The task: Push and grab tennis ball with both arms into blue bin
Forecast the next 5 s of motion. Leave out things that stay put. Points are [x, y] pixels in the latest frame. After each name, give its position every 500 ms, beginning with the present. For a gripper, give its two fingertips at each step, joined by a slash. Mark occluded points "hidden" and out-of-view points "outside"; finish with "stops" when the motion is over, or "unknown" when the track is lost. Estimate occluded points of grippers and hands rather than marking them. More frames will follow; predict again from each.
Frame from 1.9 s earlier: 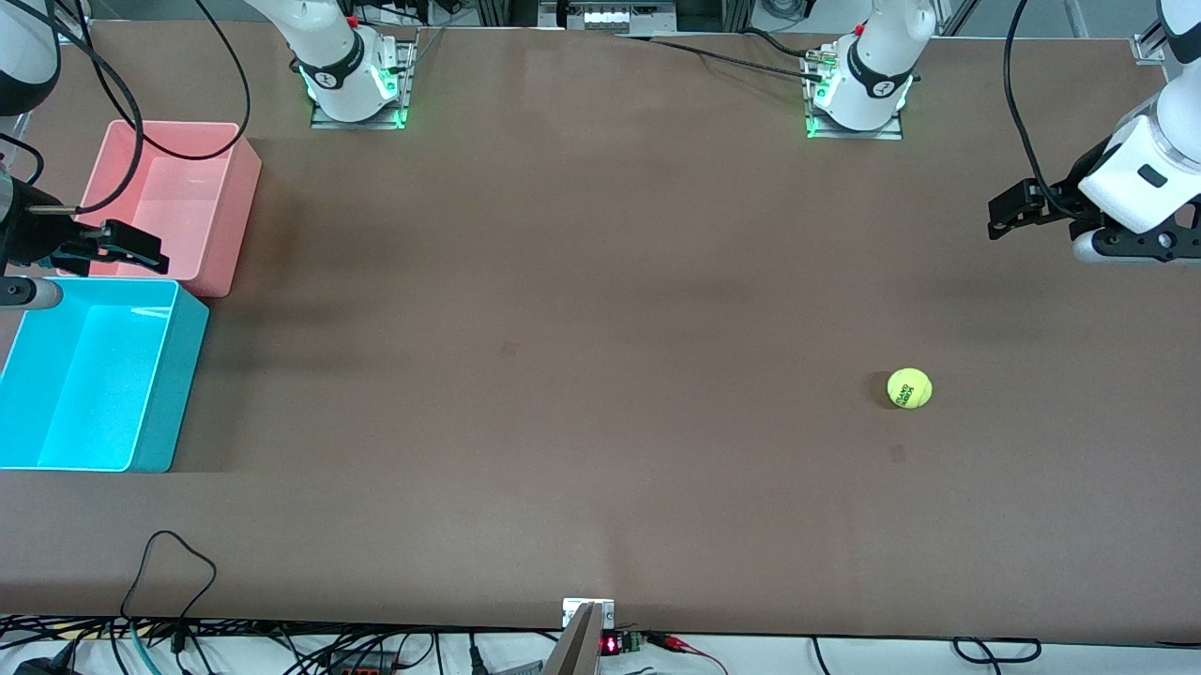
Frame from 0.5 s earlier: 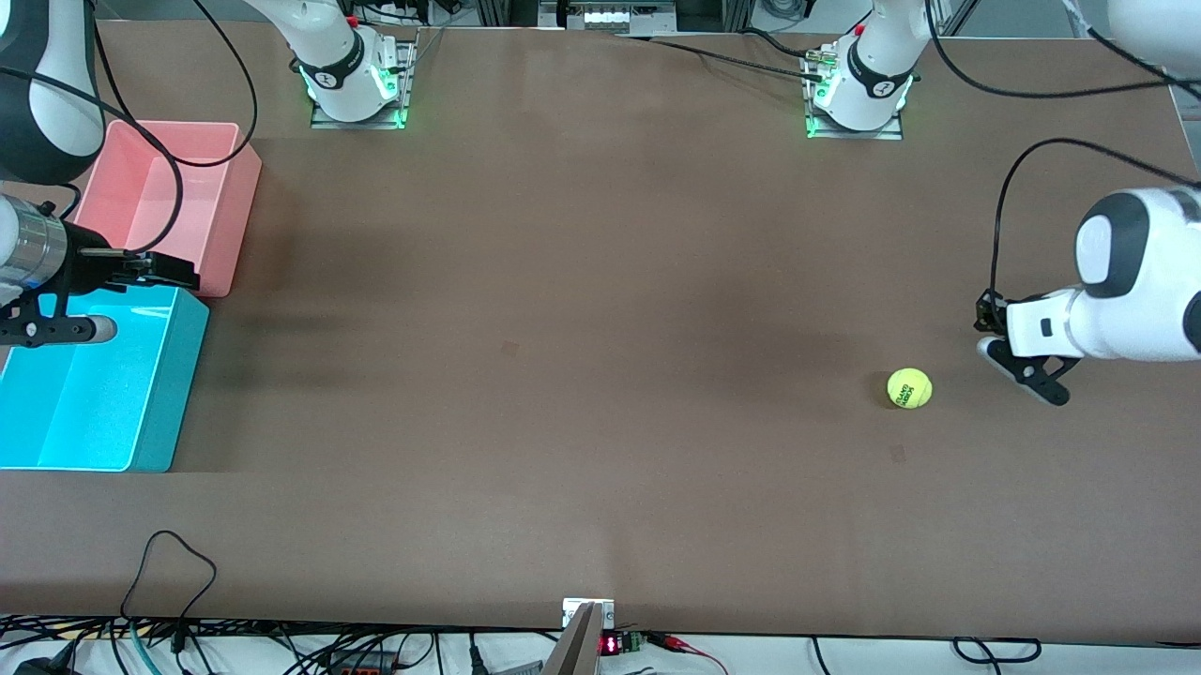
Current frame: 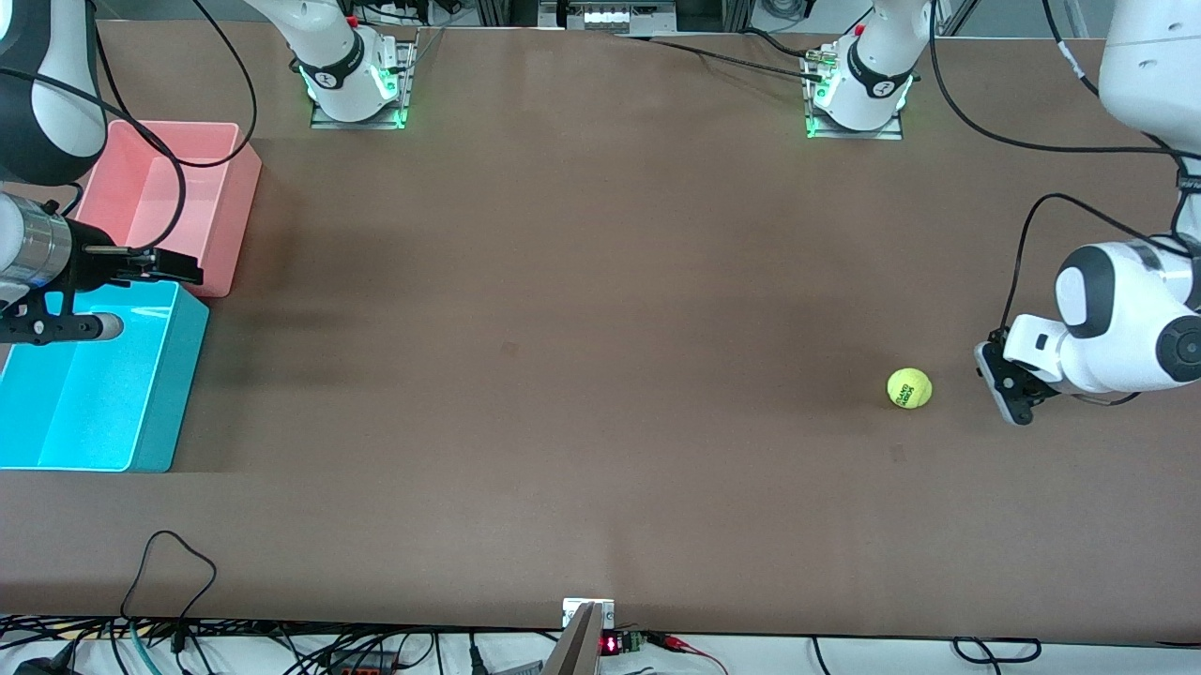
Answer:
yellow tennis ball: [910, 388] [910, 388] [902, 388] [773, 389] [643, 390] [523, 391] [427, 396] [356, 407] [303, 419] [267, 426] [260, 429]
robot's left gripper: [982, 369]/[982, 369] [980, 385]/[980, 385] [968, 387]/[968, 388] [830, 385]/[830, 385] [926, 400]/[926, 400] [952, 424]/[952, 425] [906, 392]/[931, 415] [959, 386]/[1033, 405] [1036, 338]/[1113, 336] [1018, 272]/[1092, 272] [1004, 248]/[1076, 248]
robot's right gripper: [131, 280]/[197, 278] [132, 278]/[198, 275] [162, 284]/[225, 280] [219, 299]/[275, 295] [242, 296]/[295, 291] [256, 307]/[307, 290] [253, 321]/[295, 289] [246, 355]/[277, 312] [252, 376]/[279, 330] [238, 411]/[266, 365] [218, 436]/[247, 388]

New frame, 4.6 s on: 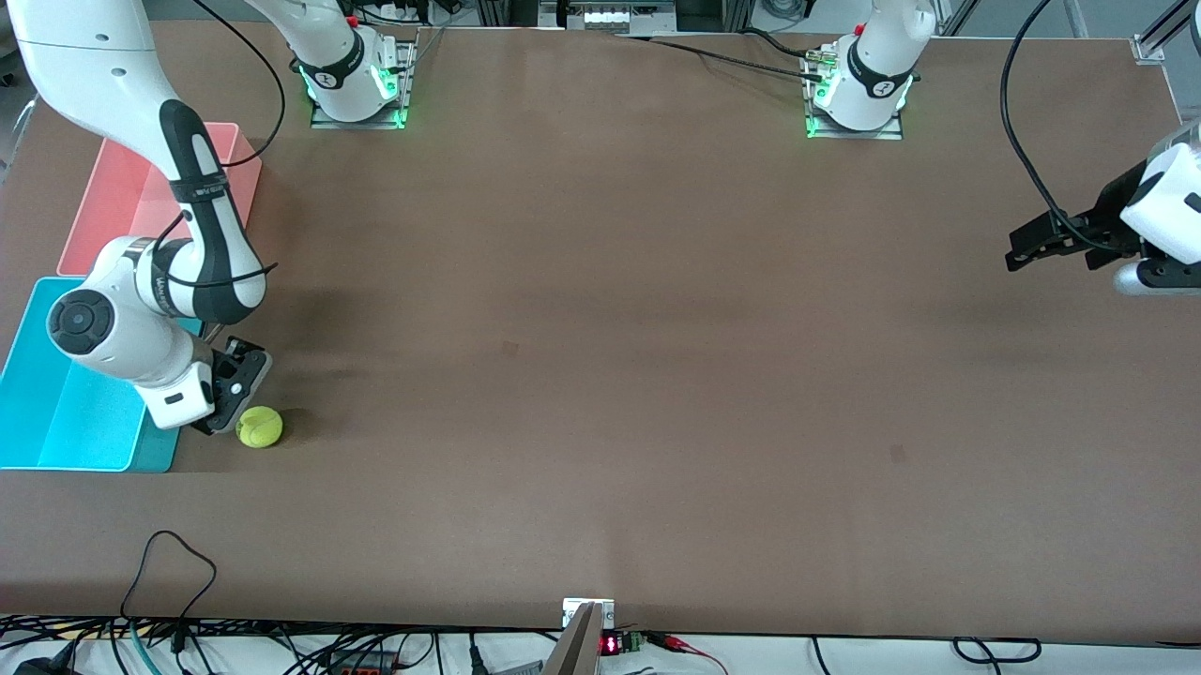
yellow tennis ball: [259, 427] [261, 429] [262, 431] [265, 431] [265, 431] [265, 431] [265, 431] [264, 432] [253, 434] [174, 397] [83, 334]
robot's right gripper: [231, 420]/[259, 373] [217, 439]/[245, 392] [232, 436]/[258, 390] [235, 438]/[261, 392] [241, 447]/[267, 400] [244, 450]/[270, 403] [249, 452]/[275, 405] [256, 448]/[274, 415] [245, 455]/[266, 423] [160, 412]/[193, 384] [62, 343]/[103, 322]

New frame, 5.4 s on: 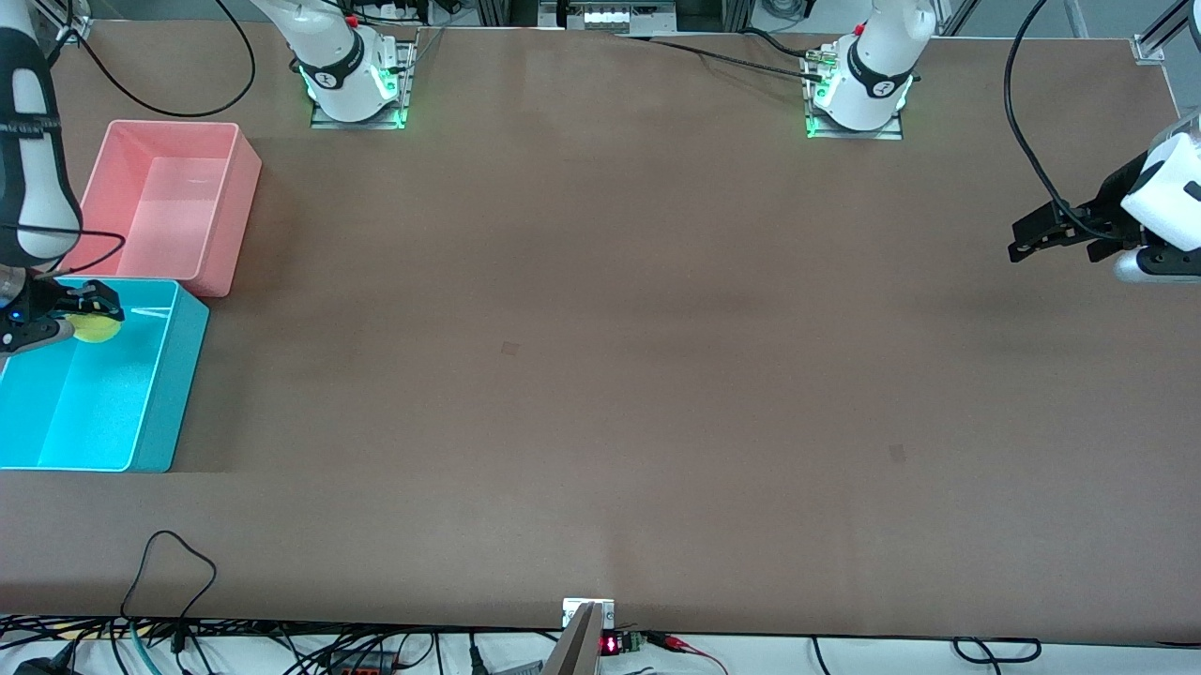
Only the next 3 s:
yellow tennis ball: [94, 323] [119, 319] [125, 318] stops
robot's right gripper: [81, 329]/[120, 317] [108, 322]/[143, 315] [117, 317]/[151, 311] [103, 320]/[152, 312] [55, 342]/[112, 329] [58, 304]/[124, 287] [109, 233]/[181, 226]

